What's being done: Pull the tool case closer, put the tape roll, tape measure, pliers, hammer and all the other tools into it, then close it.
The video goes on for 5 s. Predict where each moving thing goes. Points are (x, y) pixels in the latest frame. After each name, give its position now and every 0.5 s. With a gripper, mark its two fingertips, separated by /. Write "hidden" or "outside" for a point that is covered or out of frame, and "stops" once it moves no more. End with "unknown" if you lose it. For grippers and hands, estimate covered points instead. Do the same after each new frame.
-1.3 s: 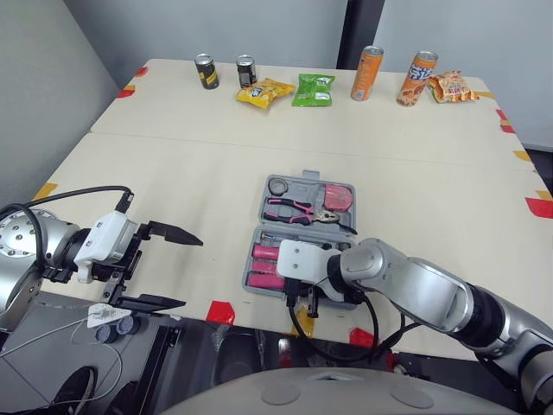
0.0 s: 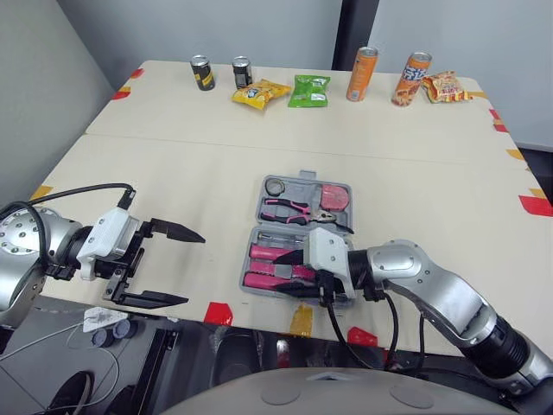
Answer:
grey plastic tool case: (300, 240) (300, 240) (300, 240) (300, 240) (300, 240) (300, 240) (300, 240) (300, 240) (300, 240) (301, 248) (302, 256)
pink utility knife: (283, 271) (283, 271) (283, 271) (283, 271) (283, 271) (283, 271) (283, 271) (283, 271) (283, 271) (283, 279) (284, 288)
left gripper: (206, 241)/(188, 300) (207, 241)/(191, 300) (210, 242)/(194, 301) (197, 205)/(201, 247) (164, 200)/(182, 226) (141, 200)/(164, 216) (179, 207)/(193, 218) (227, 215)/(230, 223) (254, 225)/(256, 227) (257, 231)/(258, 233) (260, 237)/(261, 238)
right gripper: (273, 261)/(273, 288) (278, 272)/(278, 275) (282, 275)/(282, 277) (330, 236)/(330, 239) (403, 230)/(402, 233) (470, 223)/(443, 229) (426, 224)/(408, 233) (367, 230)/(363, 239) (353, 236)/(352, 239) (351, 244)/(351, 247) (350, 252)/(350, 255)

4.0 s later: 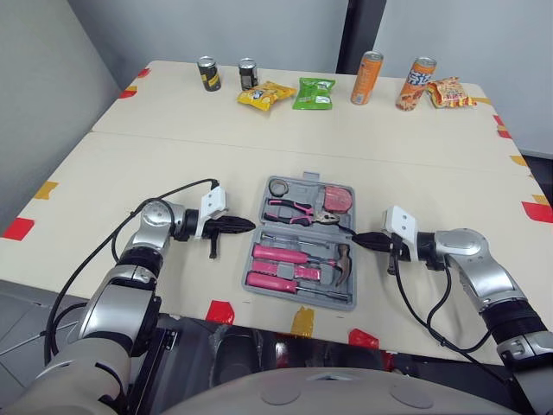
grey plastic tool case: (300, 240) (301, 248) (302, 256) (303, 263) stops
pink utility knife: (283, 271) (283, 279) (284, 288) (285, 295) stops
left gripper: (254, 225)/(256, 227) (257, 231)/(258, 233) (260, 237)/(261, 238) (261, 242)/(262, 244) (260, 244)/(260, 246) (258, 247)/(258, 249) (241, 235)/(242, 238) (273, 280)/(275, 284) (283, 300)/(283, 303) stops
right gripper: (353, 236)/(352, 239) (351, 244)/(351, 247) (350, 252)/(350, 255) (349, 258)/(349, 261) (347, 258)/(348, 260) (346, 257)/(347, 260) (365, 254)/(365, 257) (379, 203)/(369, 216) (350, 215)/(350, 218) (336, 211)/(341, 215) (336, 200)/(343, 205)

